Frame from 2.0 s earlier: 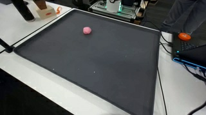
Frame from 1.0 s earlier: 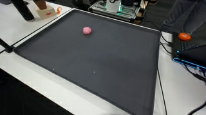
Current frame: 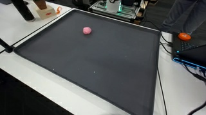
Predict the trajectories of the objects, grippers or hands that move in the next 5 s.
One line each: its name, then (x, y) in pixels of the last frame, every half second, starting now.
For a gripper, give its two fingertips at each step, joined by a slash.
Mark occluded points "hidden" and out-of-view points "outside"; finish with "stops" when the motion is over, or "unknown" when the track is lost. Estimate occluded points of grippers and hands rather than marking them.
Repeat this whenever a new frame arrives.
gripper: outside/(93, 2) (83, 13)/(95, 16) (88, 24)/(101, 25) (92, 28)/(104, 26) (95, 29)/(105, 25) (97, 30)/(107, 24) (97, 32)/(106, 26) (91, 31)/(102, 27) (83, 32)/(96, 31) (75, 30)/(87, 33) (70, 25)/(78, 30)

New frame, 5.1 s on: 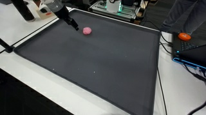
gripper: (70, 25)/(77, 30) (72, 21)/(76, 27) (78, 19)/(77, 25) (81, 20)/(77, 26) (84, 21)/(78, 27) (84, 21)/(78, 26) (84, 22)/(79, 27) (84, 22)/(82, 28) (83, 23)/(86, 28) (81, 23)/(87, 27) (77, 18)/(85, 22)

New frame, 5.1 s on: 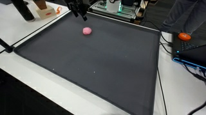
gripper: (77, 17)/(85, 20) (77, 11)/(86, 14) (78, 16)/(87, 19) (82, 22)/(89, 26) (83, 25)/(90, 29) (85, 28)/(90, 31) (87, 30)/(88, 31) (88, 30)/(88, 30) (88, 30)/(88, 30) (87, 29)/(89, 31) (84, 27)/(90, 31)

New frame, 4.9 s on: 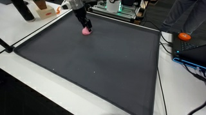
gripper: (85, 27)/(90, 31) (81, 23)/(89, 28) (82, 18)/(93, 22) (89, 20)/(101, 21) (93, 24)/(105, 22) (96, 28)/(105, 23) (97, 30)/(105, 24) (96, 31)/(105, 26) (92, 33)/(101, 27) (89, 34)/(99, 30) (85, 34)/(97, 34)

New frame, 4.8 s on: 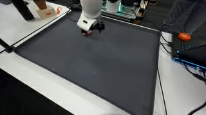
gripper: (87, 34)/(99, 32) (80, 33)/(93, 34) (75, 30)/(85, 34) (74, 27)/(79, 34) (75, 25)/(76, 32) (79, 23)/(77, 30) (82, 23)/(77, 29) (84, 23)/(77, 29) stops

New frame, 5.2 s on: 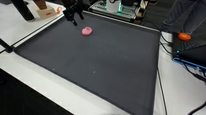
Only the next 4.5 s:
gripper: (83, 20)/(77, 26) (81, 14)/(76, 21) (81, 13)/(75, 19) (86, 17)/(82, 24) (89, 22)/(84, 29) (89, 25)/(84, 32) (89, 29)/(86, 32) (88, 31)/(87, 31) (88, 31)/(87, 31) (89, 29)/(86, 32)

